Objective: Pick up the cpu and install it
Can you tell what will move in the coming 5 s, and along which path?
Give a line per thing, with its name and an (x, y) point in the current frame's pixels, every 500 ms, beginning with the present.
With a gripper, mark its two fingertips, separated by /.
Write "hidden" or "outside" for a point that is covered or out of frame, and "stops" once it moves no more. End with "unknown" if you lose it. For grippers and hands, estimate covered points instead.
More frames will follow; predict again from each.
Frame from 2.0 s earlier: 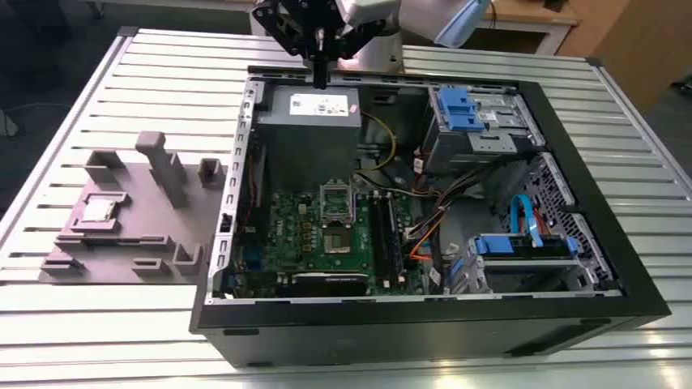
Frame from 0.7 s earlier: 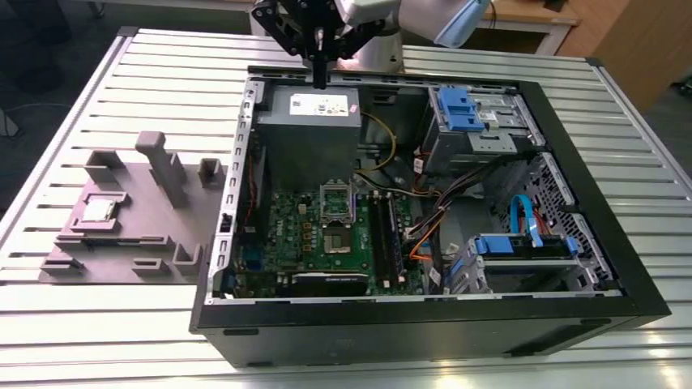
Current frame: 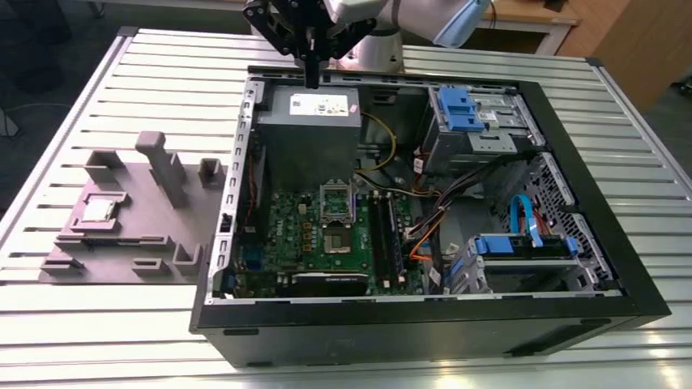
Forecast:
gripper: (313, 88)/(313, 88) (302, 88)/(302, 88) (297, 88)/(297, 88) (297, 88)/(296, 88) (294, 88)/(294, 88) (289, 88)/(289, 87) (282, 88)/(282, 87) (275, 88)/(275, 87) (269, 88)/(268, 87) (262, 88)/(262, 87) (256, 87)/(256, 87)

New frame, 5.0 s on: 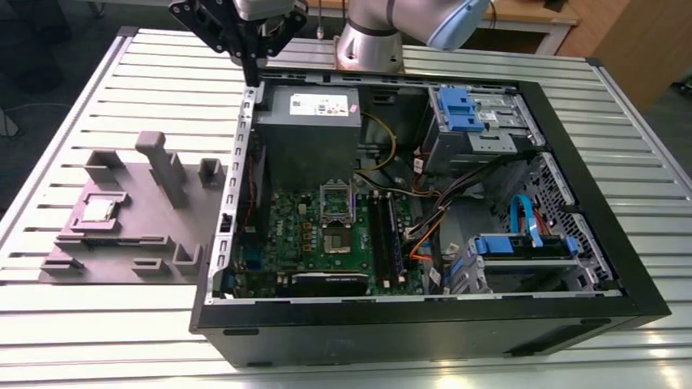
gripper: (256, 87)/(256, 87) (251, 87)/(250, 87) (245, 87)/(245, 87) (239, 87)/(239, 87) (234, 87)/(233, 87) (228, 87)/(227, 87) (223, 87)/(222, 87) (218, 87)/(217, 87) (213, 87)/(212, 87) (208, 87)/(207, 87) (203, 87)/(203, 87)

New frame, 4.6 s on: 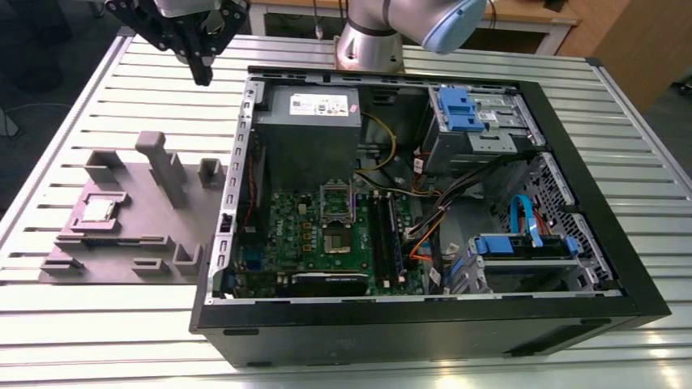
gripper: (207, 87)/(206, 87) (202, 87)/(202, 87) (197, 87)/(197, 87) (189, 87)/(189, 87) (179, 87)/(178, 87) (169, 88)/(168, 88) (157, 89)/(156, 89) (141, 90)/(140, 90) (126, 92)/(125, 92) (116, 94)/(115, 94) (106, 98)/(106, 98)

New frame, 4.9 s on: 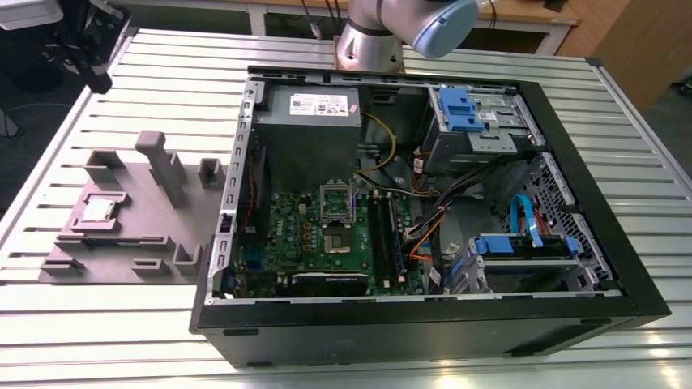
gripper: (108, 97)/(107, 97) (101, 102)/(100, 102) (94, 108)/(93, 108) (89, 113)/(89, 113) (89, 113)/(89, 113) (85, 113)/(84, 113) (84, 113)/(84, 113) (83, 116)/(82, 116) (79, 123)/(79, 123) (77, 128)/(77, 128) (77, 130)/(76, 130)

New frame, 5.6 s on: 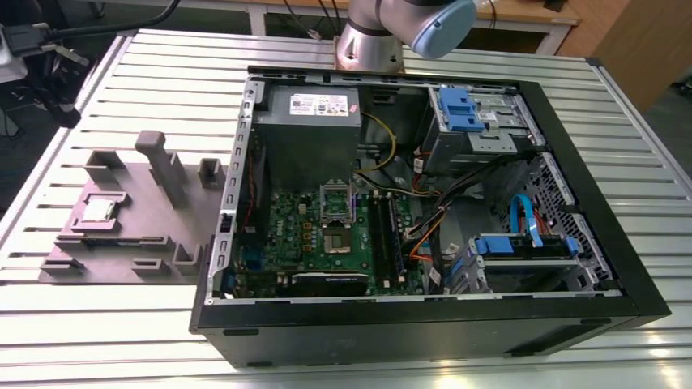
gripper: (78, 132)/(77, 132) (79, 134)/(78, 134) (79, 137)/(78, 137) (79, 137)/(79, 137) (79, 138)/(79, 138) (79, 139)/(79, 139) (80, 142)/(79, 142) (80, 145)/(79, 145) (79, 151)/(78, 151) (79, 157)/(79, 157) (79, 163)/(78, 163)

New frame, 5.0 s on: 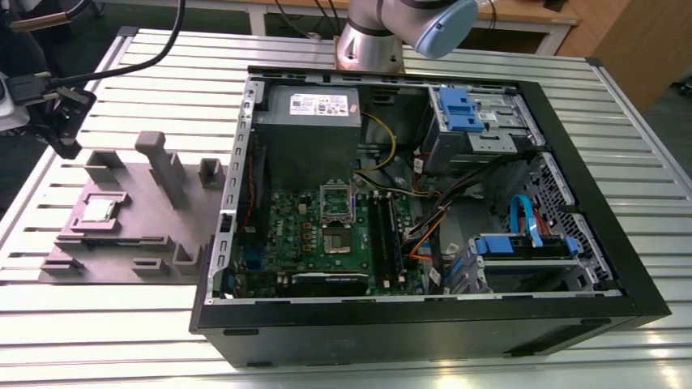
gripper: (79, 163)/(78, 163) (78, 164)/(78, 164) (79, 164)/(78, 164) (79, 164)/(78, 164) (79, 170)/(79, 170) (80, 178)/(80, 178) (81, 185)/(81, 185) (84, 189)/(83, 189) (84, 190)/(83, 190) (85, 191)/(84, 191) (86, 195)/(85, 195)

